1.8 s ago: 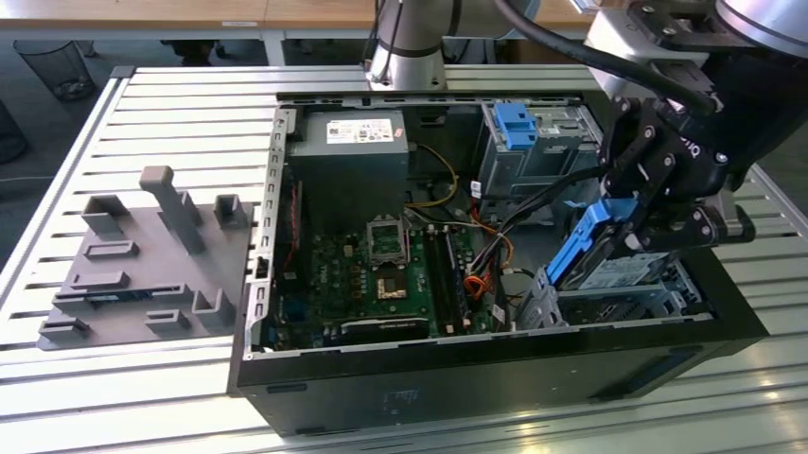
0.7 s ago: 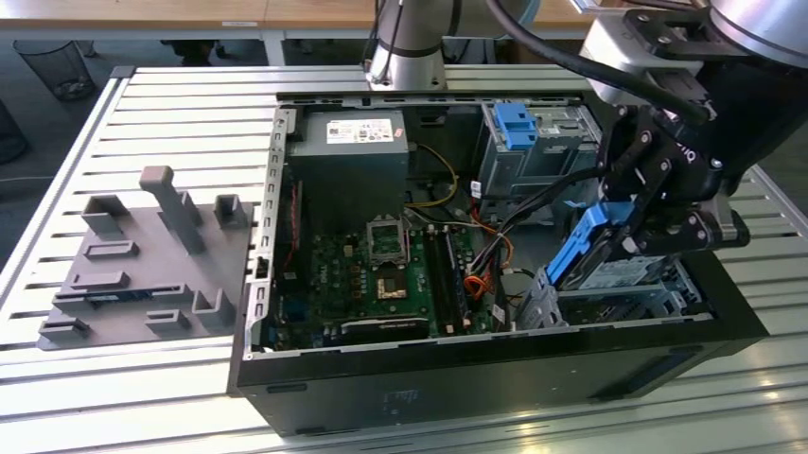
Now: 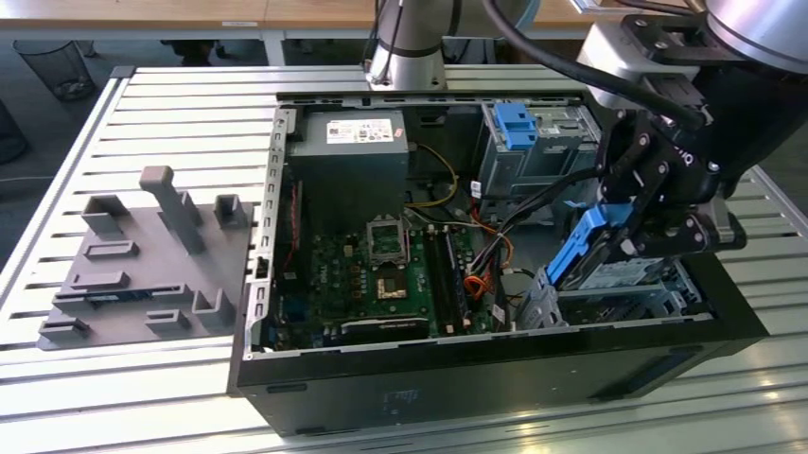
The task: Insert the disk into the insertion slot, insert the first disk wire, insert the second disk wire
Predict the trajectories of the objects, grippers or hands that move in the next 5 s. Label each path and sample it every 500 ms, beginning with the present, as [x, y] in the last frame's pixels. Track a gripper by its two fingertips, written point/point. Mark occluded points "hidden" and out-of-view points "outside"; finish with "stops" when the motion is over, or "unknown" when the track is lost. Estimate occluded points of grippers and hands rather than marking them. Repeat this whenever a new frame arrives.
hard disk in blue caddy: [620, 251] [618, 253] [617, 255] [616, 257] [614, 260] [612, 262] [611, 263] [609, 265] [607, 269] stops
gripper: [597, 230]/[610, 257] [596, 232]/[609, 258] [595, 234]/[607, 260] [594, 236]/[606, 262] [592, 238]/[604, 265] [591, 241]/[602, 267] [589, 243]/[601, 269] [588, 245]/[600, 271] [586, 248]/[598, 274] [584, 250]/[596, 277] [581, 249]/[596, 282]

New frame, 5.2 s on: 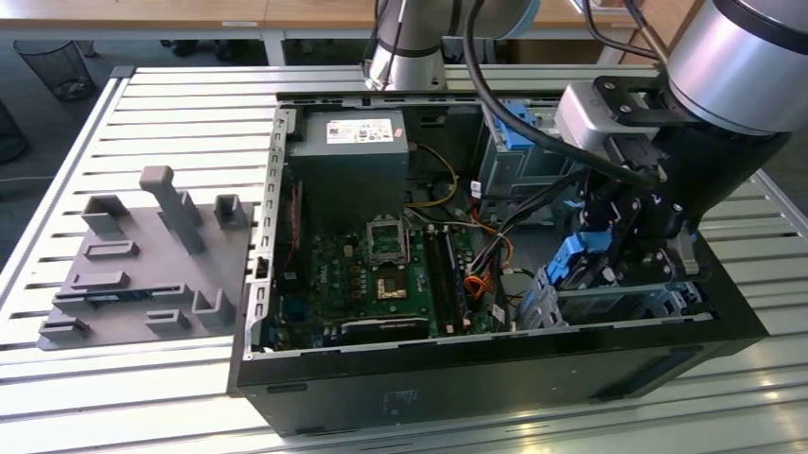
hard disk in blue caddy: [602, 275] [598, 281] [594, 287] [590, 293] stops
gripper: [581, 250]/[595, 283] [581, 250]/[595, 283] [581, 250]/[595, 283] [581, 251]/[595, 282] [585, 260]/[590, 272] [586, 264]/[587, 264] stops

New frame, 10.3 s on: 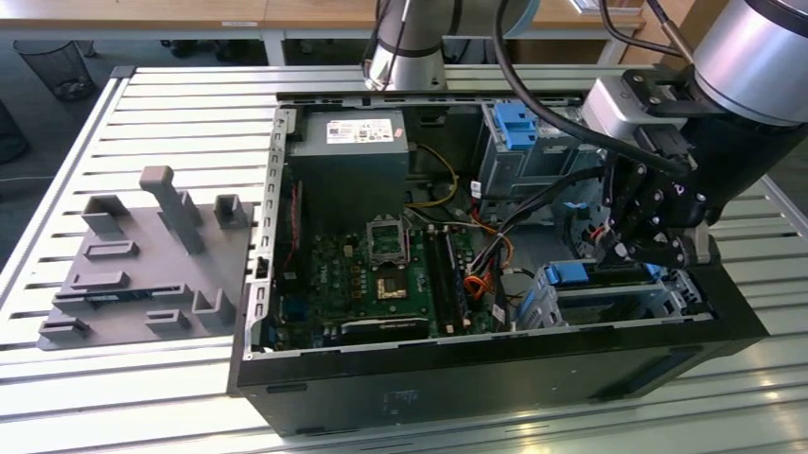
gripper: [606, 258]/[606, 258] [607, 256]/[608, 257] [609, 256]/[609, 256] [611, 255]/[611, 256] [612, 255]/[612, 256] [615, 254]/[615, 254] [616, 253]/[616, 254] [617, 253]/[617, 253] [617, 253]/[617, 253] [617, 251]/[617, 252] [618, 247]/[618, 247]

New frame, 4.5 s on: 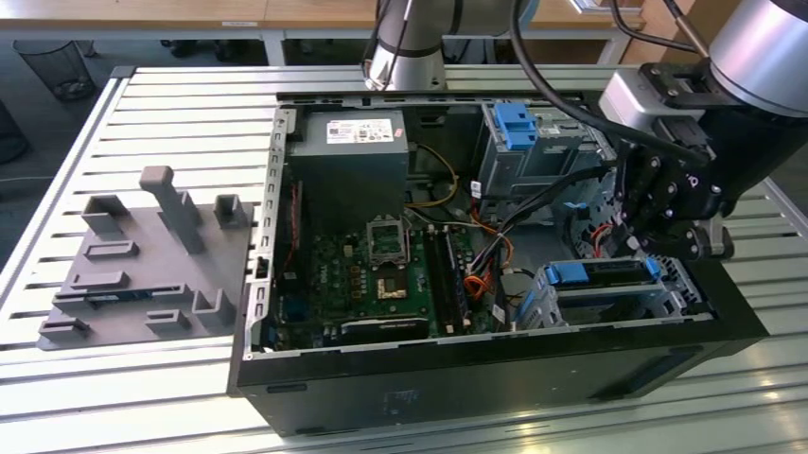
gripper: [617, 251]/[617, 252] [618, 247]/[618, 247] [615, 241]/[616, 241] [614, 237]/[614, 237] [616, 233]/[616, 233] [619, 229]/[620, 232] [618, 221]/[627, 240] [617, 216]/[628, 243] [614, 216]/[625, 242] [613, 219]/[620, 237] [615, 226]/[617, 231]

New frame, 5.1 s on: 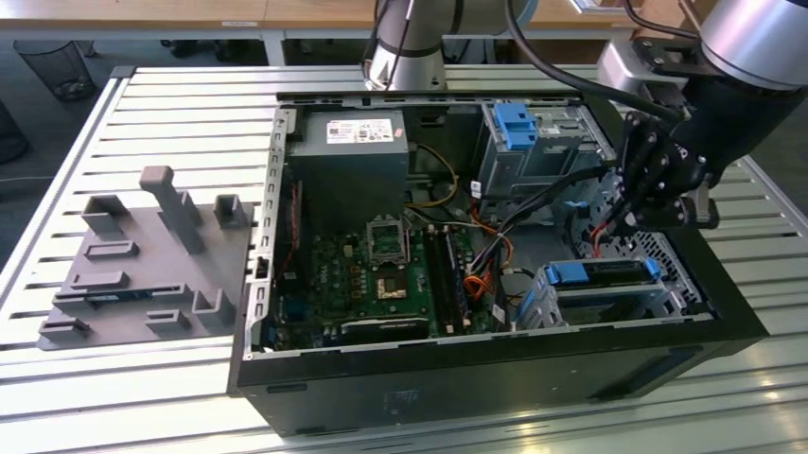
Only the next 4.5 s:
gripper: [615, 226]/[617, 231] [614, 226]/[617, 231] [615, 230]/[618, 235] [618, 236]/[621, 242] [619, 240]/[622, 245] [620, 246]/[624, 252] [620, 249]/[623, 255] stops

